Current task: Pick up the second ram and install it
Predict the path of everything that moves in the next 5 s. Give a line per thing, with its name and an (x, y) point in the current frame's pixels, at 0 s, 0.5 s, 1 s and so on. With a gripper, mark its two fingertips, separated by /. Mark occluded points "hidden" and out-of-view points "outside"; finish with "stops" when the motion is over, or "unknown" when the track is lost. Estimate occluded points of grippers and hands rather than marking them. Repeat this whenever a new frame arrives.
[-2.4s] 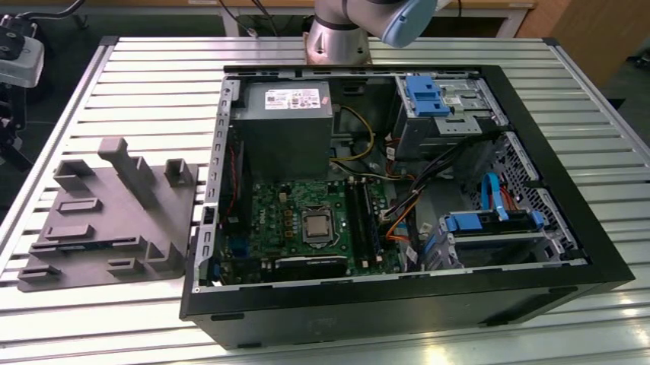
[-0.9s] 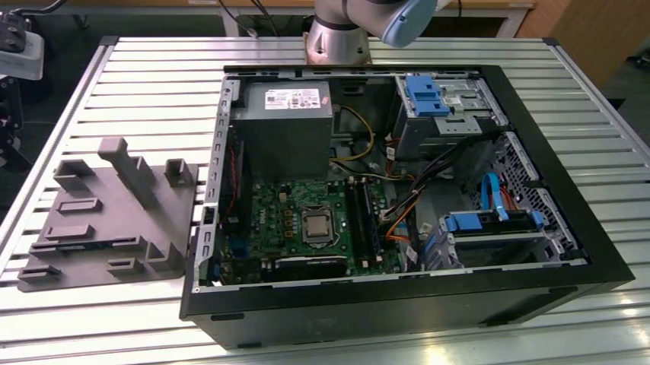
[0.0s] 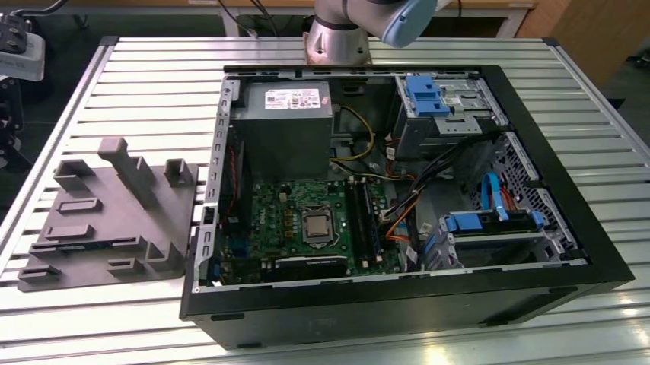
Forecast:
black two-finger gripper: (30, 164)/(27, 168) (32, 166)/(29, 170) (34, 168)/(31, 173) (35, 170)/(32, 175) (37, 172)/(34, 176) (38, 174)/(35, 178) (39, 175)/(36, 179) (41, 177)/(38, 181) stops

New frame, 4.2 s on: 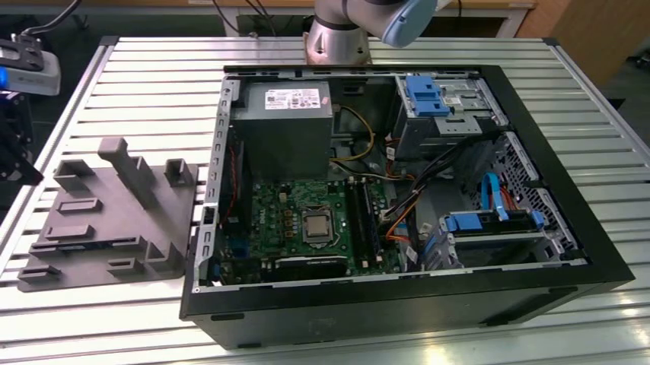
black two-finger gripper: (43, 178)/(40, 182) (44, 180)/(41, 184) (45, 181)/(42, 185) (46, 183)/(43, 187) (48, 185)/(45, 189) (50, 186)/(47, 190) (51, 187)/(48, 191) (52, 188)/(49, 192) stops

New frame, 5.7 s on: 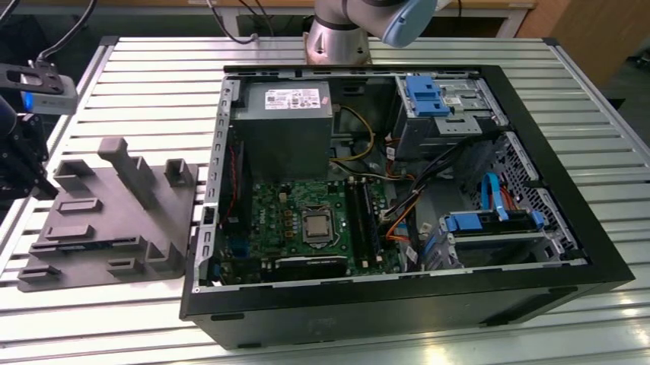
black two-finger gripper: (57, 193)/(54, 197) (58, 195)/(55, 199) (59, 197)/(56, 201) (60, 200)/(57, 204) (61, 201)/(58, 205) (61, 202)/(58, 206) stops

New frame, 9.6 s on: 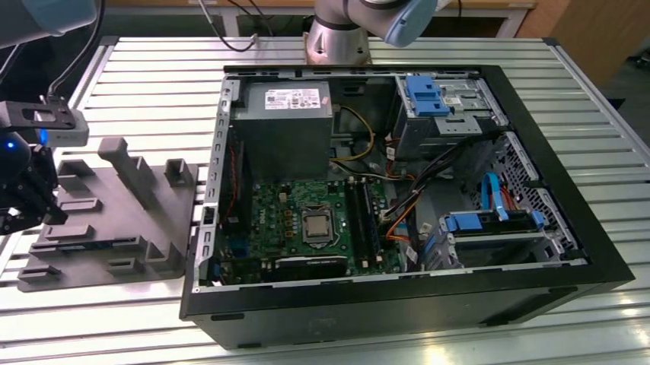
black two-finger gripper: (67, 217)/(64, 221) (67, 218)/(64, 222) (67, 220)/(64, 224) (67, 222)/(64, 226) (67, 223)/(64, 227) (67, 225)/(64, 229) (68, 227)/(65, 231) (68, 229)/(65, 233) (69, 230)/(66, 234) stops

